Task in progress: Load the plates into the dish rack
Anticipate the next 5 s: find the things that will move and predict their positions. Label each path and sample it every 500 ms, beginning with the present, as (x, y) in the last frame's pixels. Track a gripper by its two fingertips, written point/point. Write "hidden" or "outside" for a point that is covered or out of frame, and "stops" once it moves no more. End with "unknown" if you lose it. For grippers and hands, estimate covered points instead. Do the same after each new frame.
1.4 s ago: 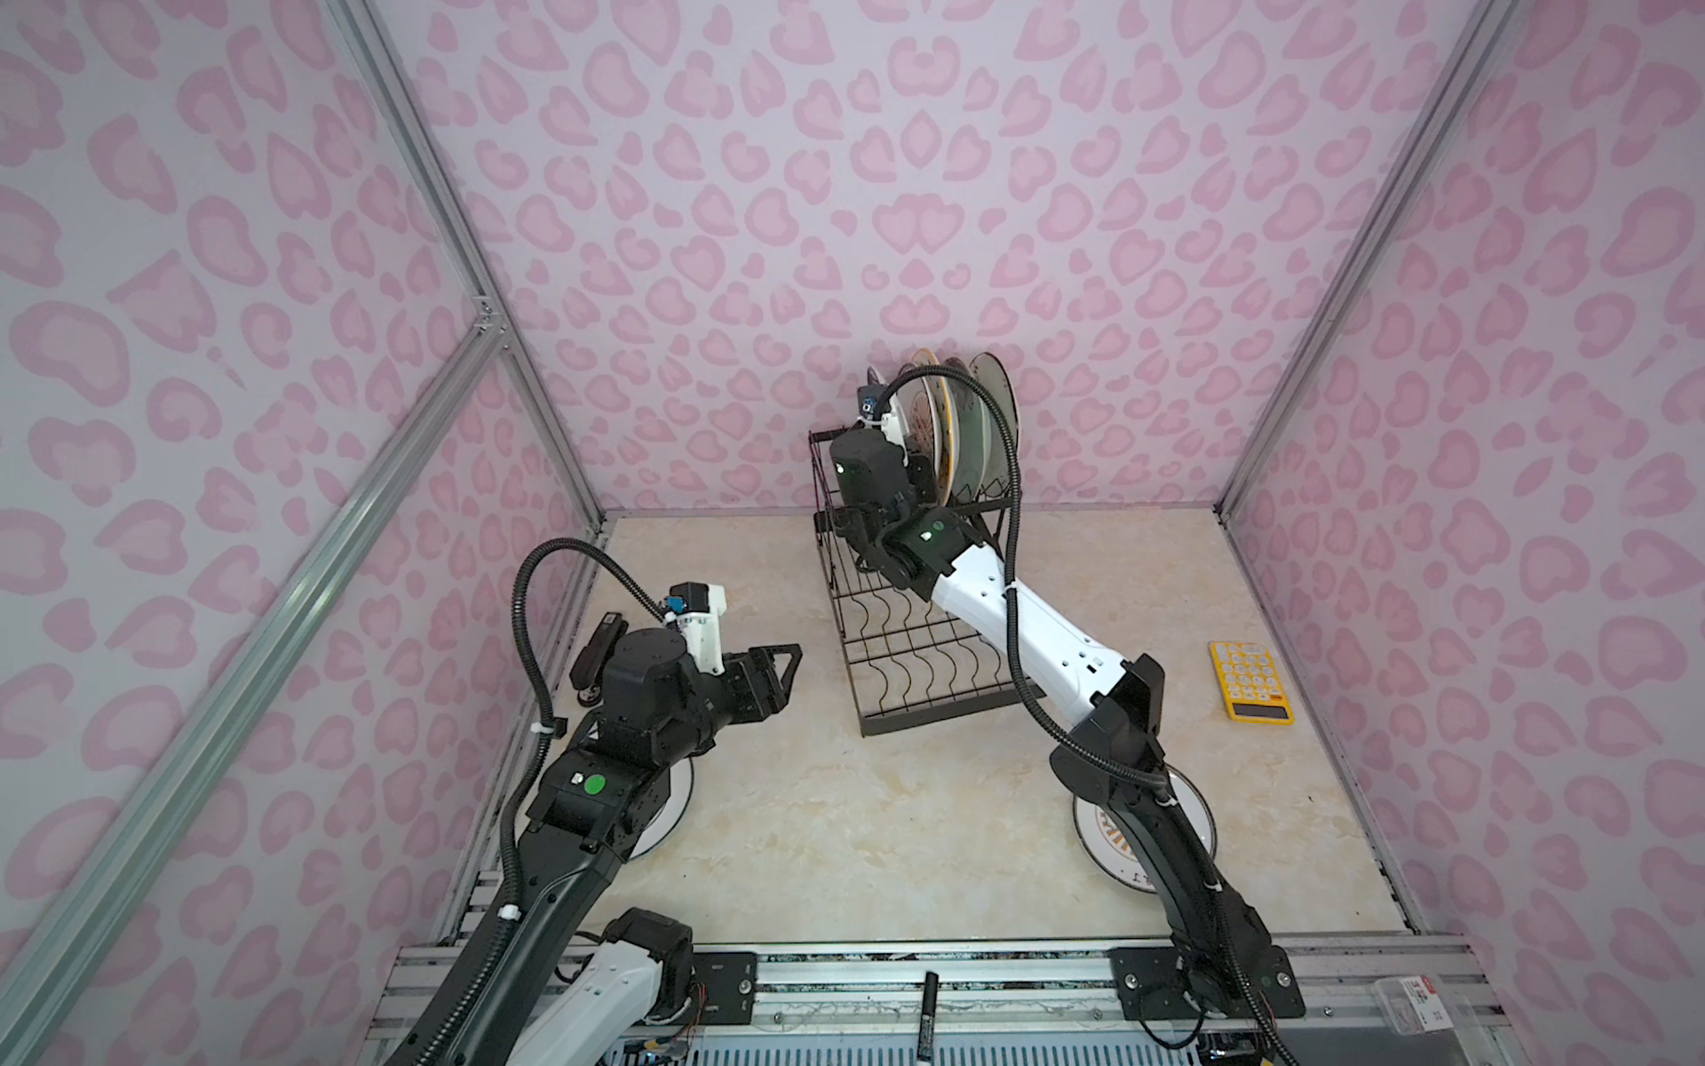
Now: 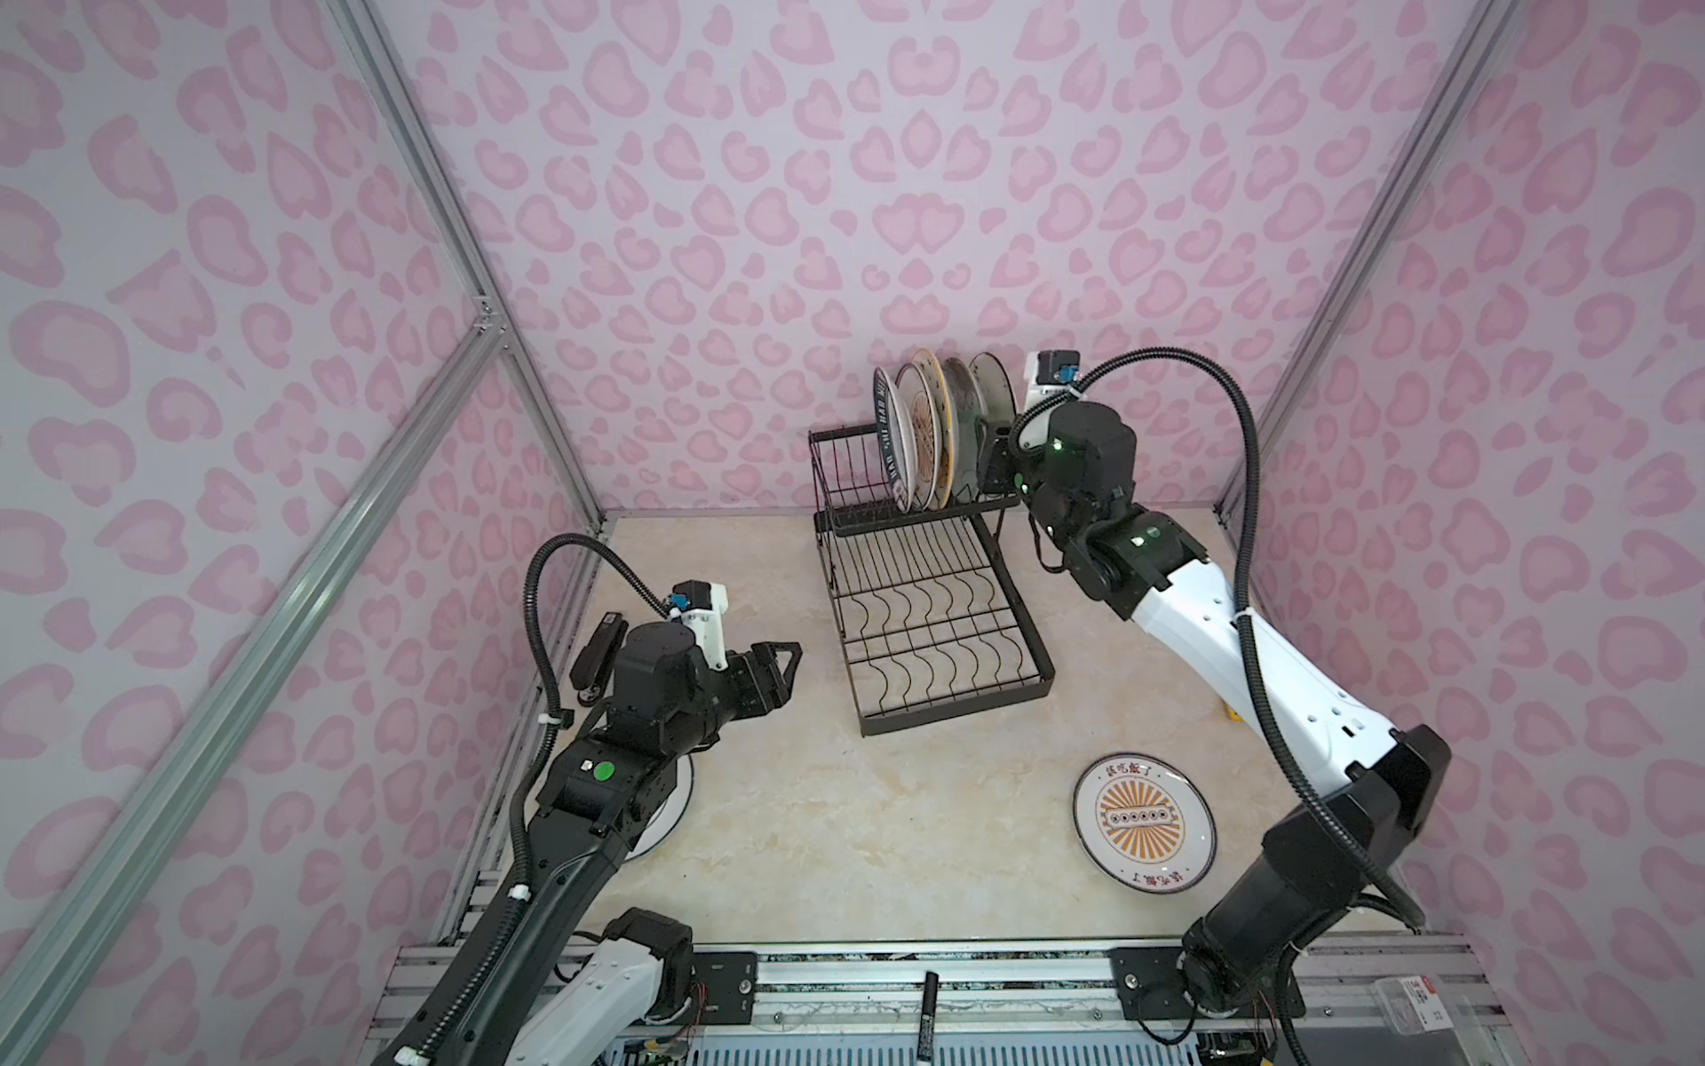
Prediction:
white plate with dark rim and black emblem: (615, 792) (615, 792) (615, 792) (615, 792) (615, 792) (616, 792) (620, 794) (635, 792) (678, 779) (707, 764) (714, 773)
robot's left gripper: (757, 657)/(798, 648) (733, 700)/(776, 681) (688, 809)/(724, 769) (682, 813)/(718, 772) (653, 790)/(688, 748) (662, 810)/(700, 770) (668, 783)/(706, 749) (688, 772)/(723, 742) (733, 751)/(768, 726) (756, 724)/(789, 701) (750, 727)/(784, 703)
robot's right gripper: (976, 420)/(1010, 420) (1044, 493)/(1076, 494) (1057, 537)/(1086, 539) (1026, 580)/(1049, 582) (859, 672)/(878, 671) (822, 679)/(841, 679) (825, 677)/(844, 677) (828, 674)/(846, 674) (838, 676)/(857, 676) (853, 673)/(873, 673) (849, 681)/(870, 680)

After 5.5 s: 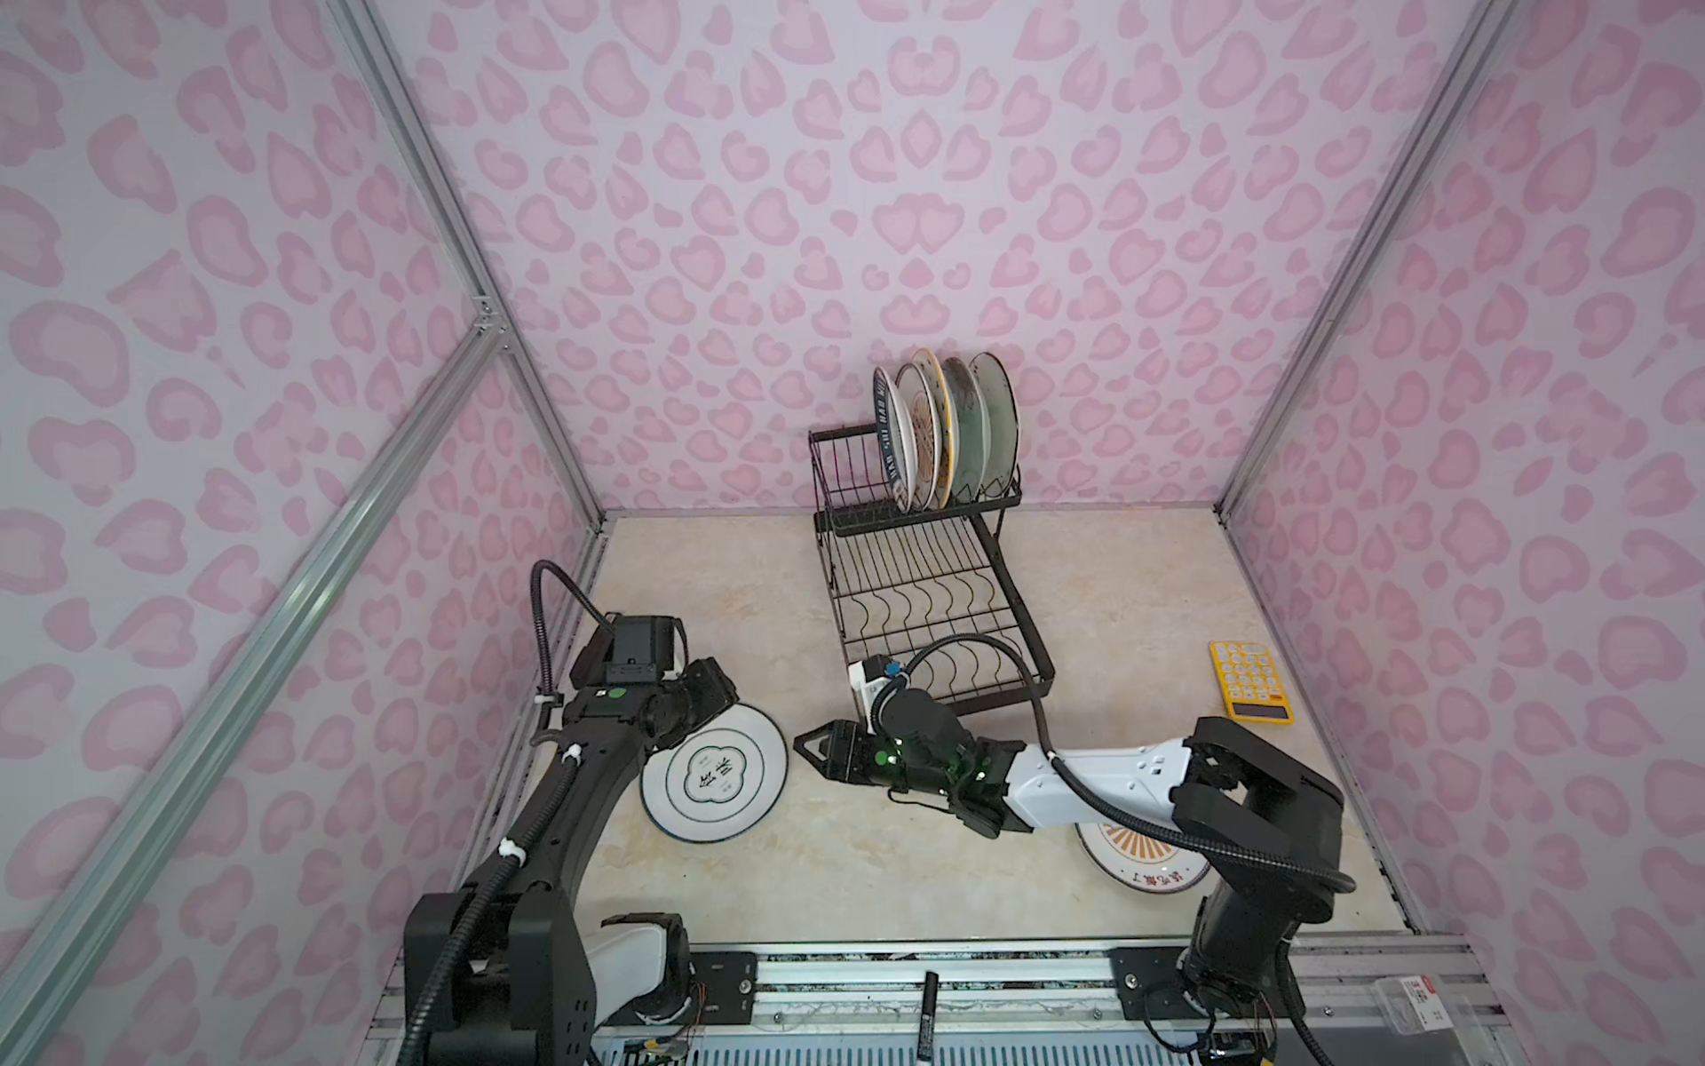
white plate with dark rim and black emblem: (714, 773) (714, 773) (714, 773) (713, 772) (716, 757) (728, 732) (762, 680) (821, 642) (850, 629) stops
robot's left gripper: (698, 712)/(734, 686) (671, 712)/(709, 684) (670, 714)/(708, 687) (673, 717)/(711, 690) (671, 715)/(710, 688) (667, 710)/(706, 683) (671, 689)/(709, 662) (705, 681)/(739, 659) (773, 667)/(802, 653) (788, 647)/(807, 638) (798, 636)/(801, 634)
robot's right gripper: (797, 742)/(819, 745) (767, 762)/(790, 773) (766, 774)/(784, 784) (766, 771)/(778, 778) (775, 768)/(776, 769) (780, 742)/(781, 742) (824, 684)/(826, 684) (885, 649)/(886, 650) (916, 632)/(917, 633) stops

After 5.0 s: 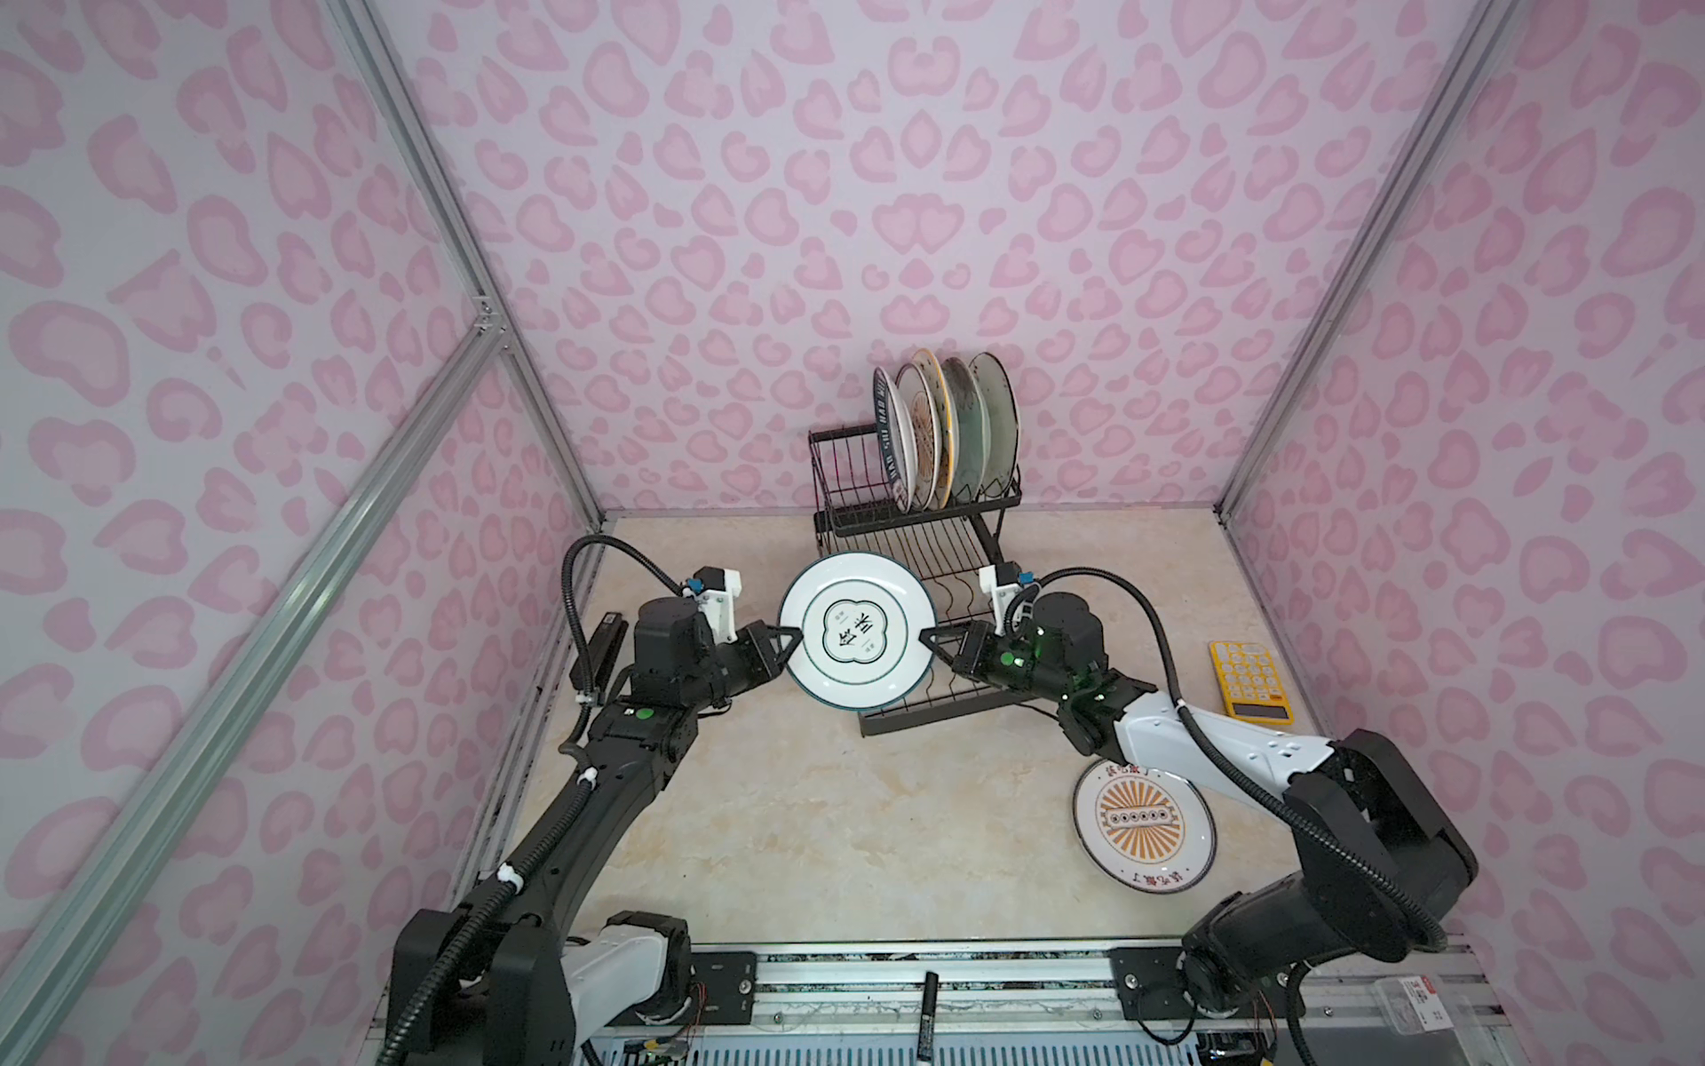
white plate with dark rim and black emblem: (855, 629) (855, 627) (855, 624) (855, 621) (853, 616) (855, 562) (858, 496) (861, 429) (854, 428) stops
robot's left gripper: (798, 636)/(801, 634) (800, 633)/(802, 632) (798, 631)/(800, 630) (798, 629)/(800, 628) (792, 631)/(799, 628) (771, 640)/(798, 630) (754, 644)/(783, 634) (748, 656)/(777, 647) (749, 676)/(778, 666) stops
robot's right gripper: (923, 635)/(923, 635) (920, 632)/(924, 635) (901, 635)/(906, 639) (896, 631)/(899, 633) (896, 625)/(897, 625) (922, 601)/(923, 602) (939, 526)/(941, 526) (904, 441)/(907, 441) (865, 417)/(868, 417) (867, 427)/(870, 427) (877, 428)/(880, 427)

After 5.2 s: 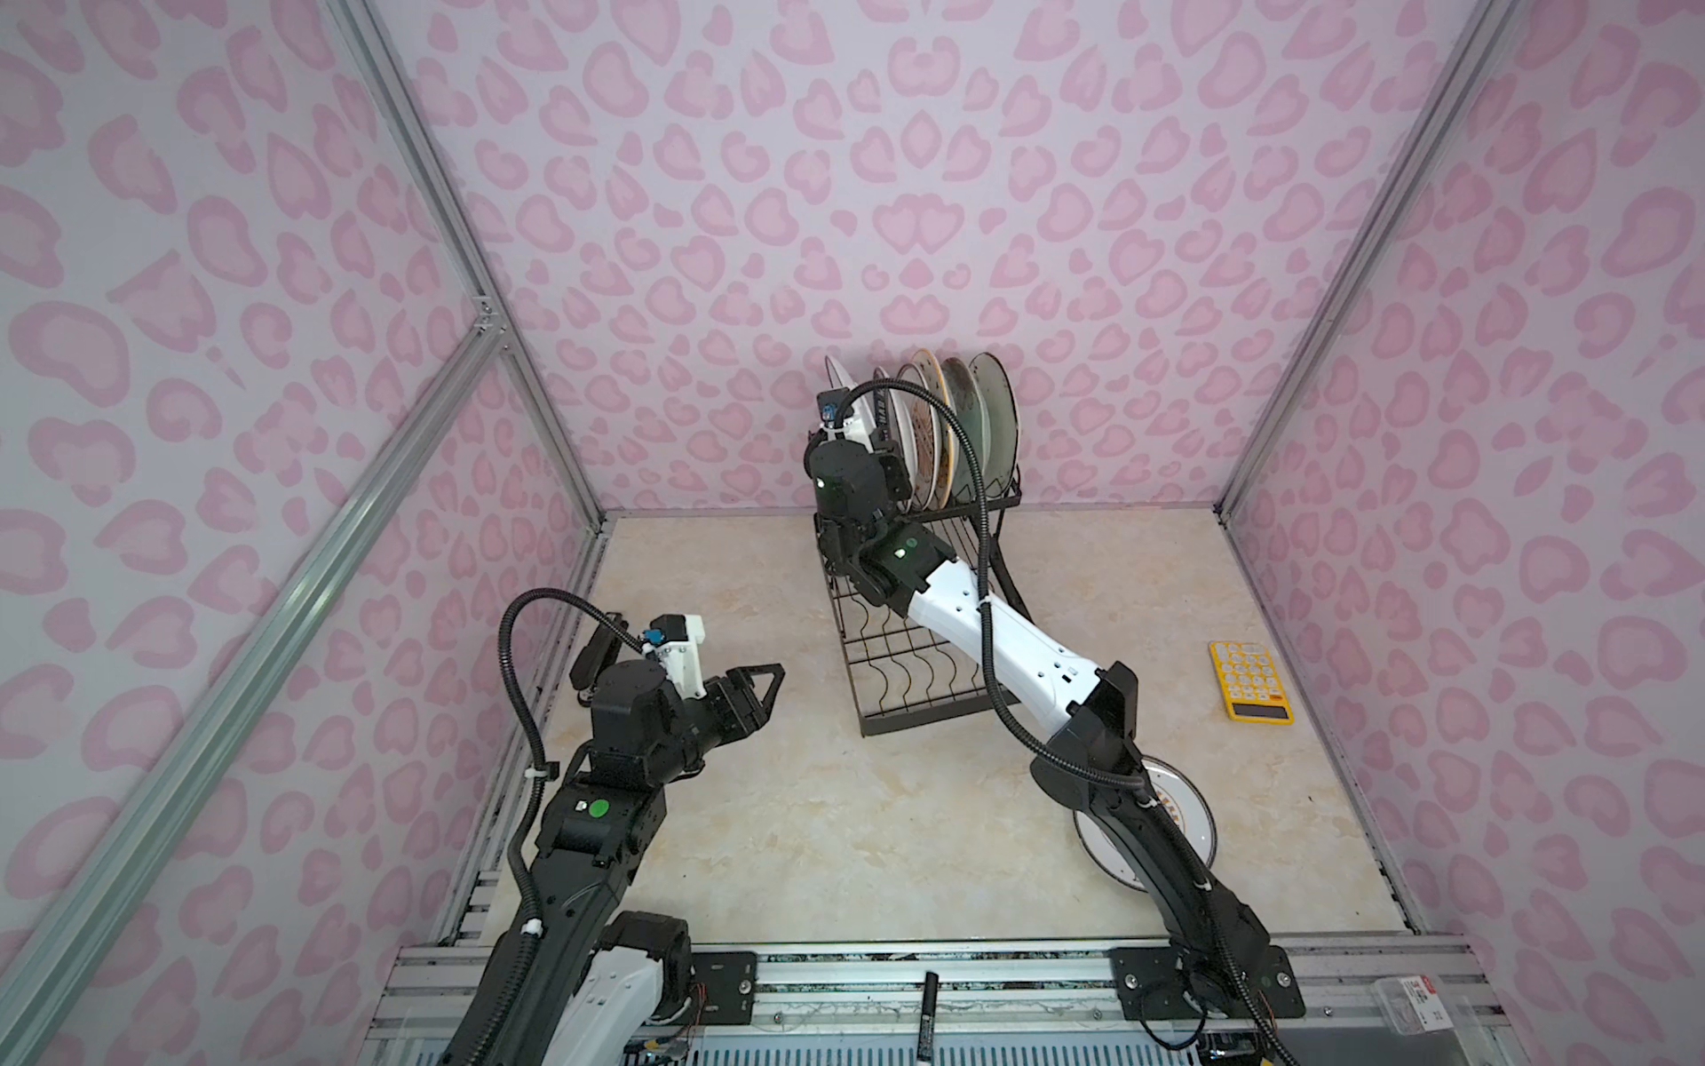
robot's left gripper: (753, 680)/(781, 669) (754, 680)/(782, 669) (754, 680)/(782, 669) (755, 680)/(783, 669) (754, 680)/(784, 669) (754, 676)/(786, 664) (754, 675)/(787, 663) (784, 675)/(815, 664) (897, 715)/(931, 710) (995, 750)/(1030, 749) (1033, 774)/(1068, 774)
robot's right gripper: (874, 432)/(877, 431) (877, 439)/(880, 438) (878, 443)/(881, 443) (875, 449)/(880, 449) (868, 446)/(884, 444) (870, 422)/(894, 420) (895, 412)/(928, 407) (1040, 529)/(1076, 525) (1121, 632)/(1155, 639) (1172, 678)/(1202, 693) (1175, 685)/(1202, 703)

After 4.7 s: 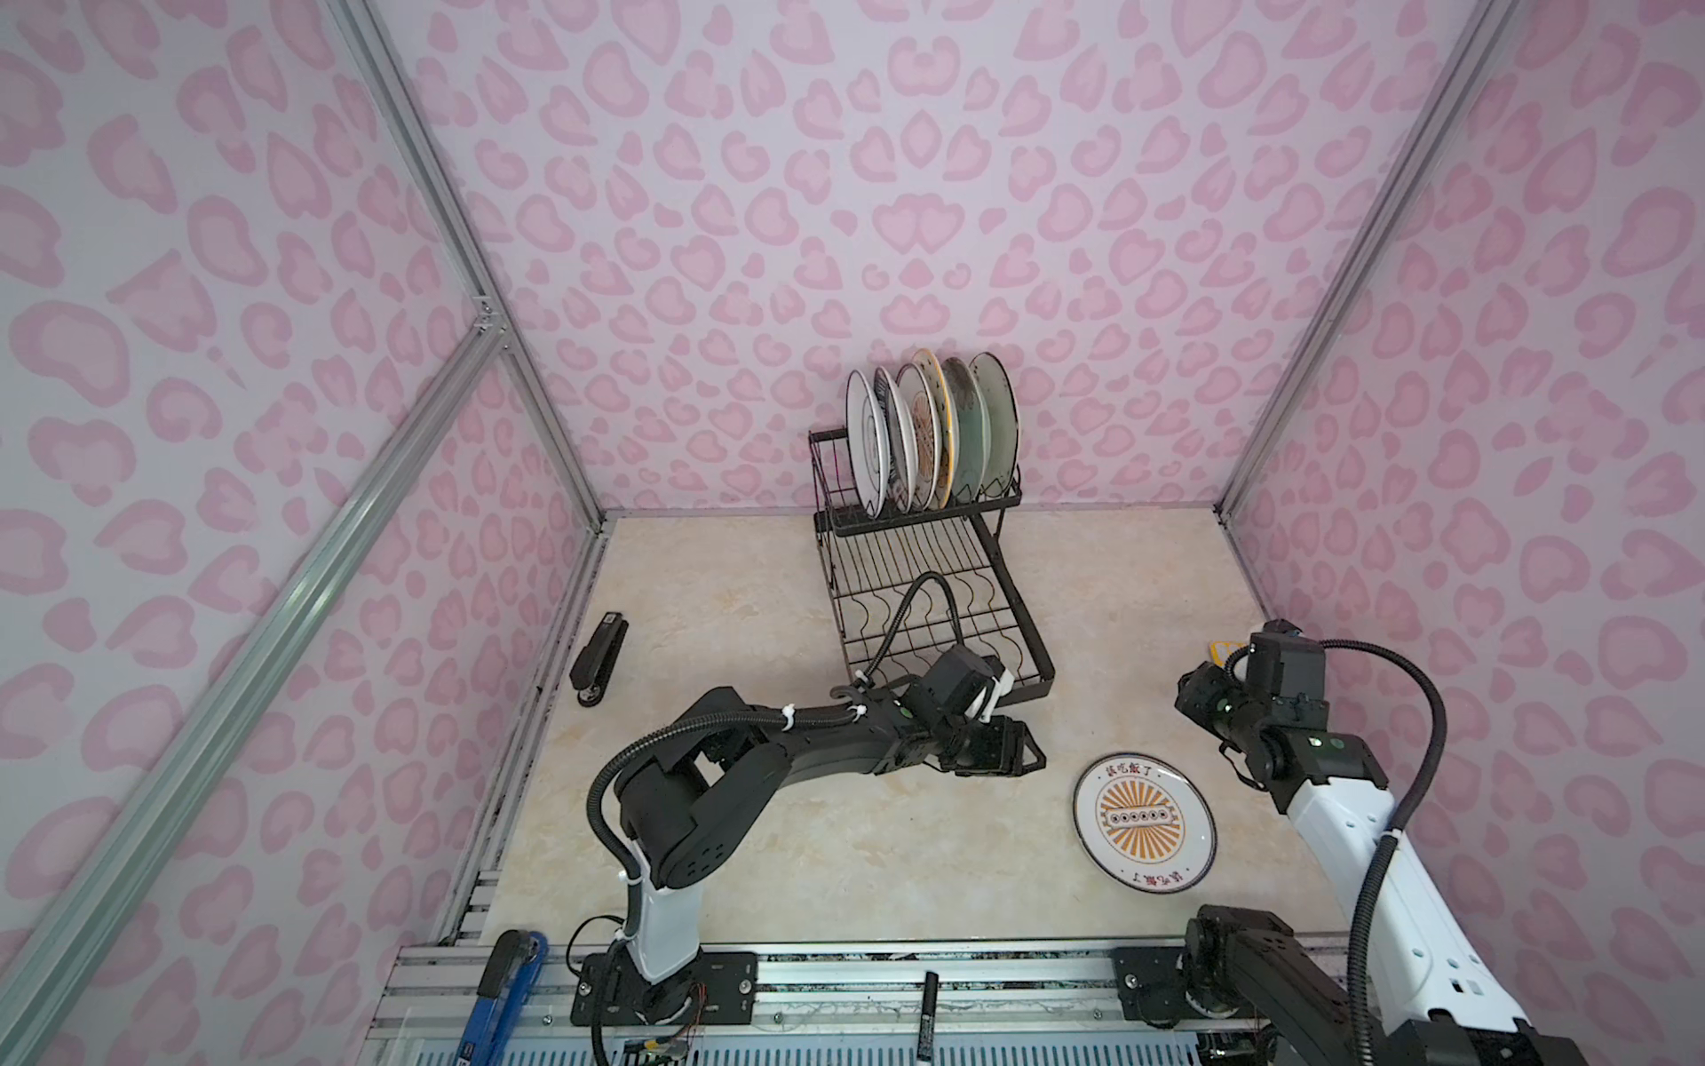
plate with orange sunburst pattern: (1143, 821) (1143, 821) (1143, 821) (1143, 821) (1143, 821) (1144, 818) (1148, 810) (1111, 749) (1057, 697) (960, 658) (914, 643)
robot's left gripper: (1010, 764)/(1045, 763) (1043, 783)/(1078, 782) (1062, 791)/(1097, 785) (1078, 795)/(1105, 789) (1083, 798)/(1103, 794) (1085, 796)/(1092, 795) (1088, 788)/(1090, 787) (1062, 736)/(1064, 736) (999, 683)/(1001, 682) (902, 656)/(904, 656) (846, 649)/(847, 648)
robot's right gripper: (1182, 681)/(1210, 699) (1173, 681)/(1198, 699) (1170, 673)/(1194, 691) (1170, 674)/(1193, 692) (1173, 676)/(1195, 694) (1174, 676)/(1197, 694) (1178, 677)/(1199, 694) (1189, 671)/(1210, 688) (1184, 657)/(1204, 674) (1074, 640)/(1102, 657) (972, 623)/(996, 634)

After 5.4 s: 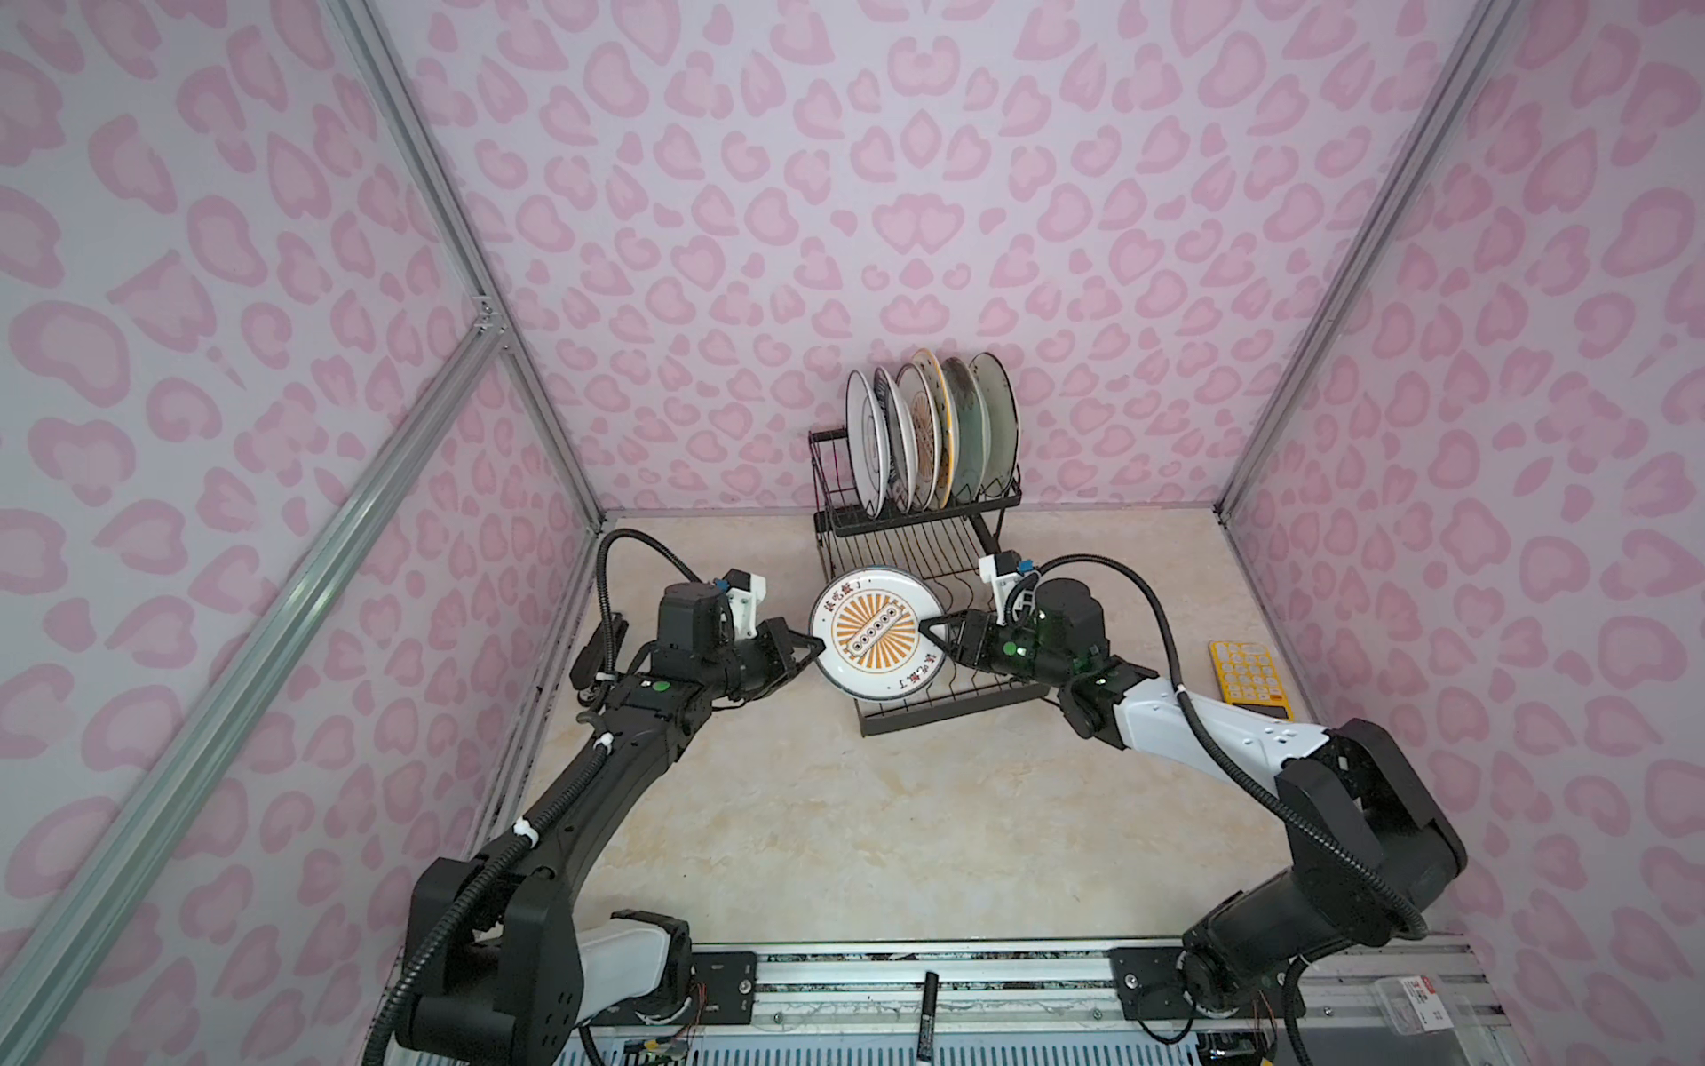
plate with orange sunburst pattern: (877, 632) (865, 629) (861, 633) (876, 612) (894, 584) (894, 543) (866, 481) (837, 419) (827, 406) (828, 426) (832, 437)
robot's left gripper: (822, 646)/(823, 645) (813, 648)/(814, 647) (807, 652)/(812, 648) (797, 657)/(815, 643) (780, 661)/(800, 646) (781, 673)/(802, 658) (774, 683)/(795, 669) (774, 695)/(795, 681) (768, 707)/(789, 694) stops
robot's right gripper: (922, 625)/(933, 629) (910, 627)/(913, 628) (907, 621)/(908, 622) (915, 623)/(916, 623) (948, 603)/(950, 603) (951, 531)/(952, 531) (912, 438)/(914, 438) (878, 402)/(880, 402) (852, 405)/(854, 405) (854, 424)/(856, 424) (857, 436)/(858, 436)

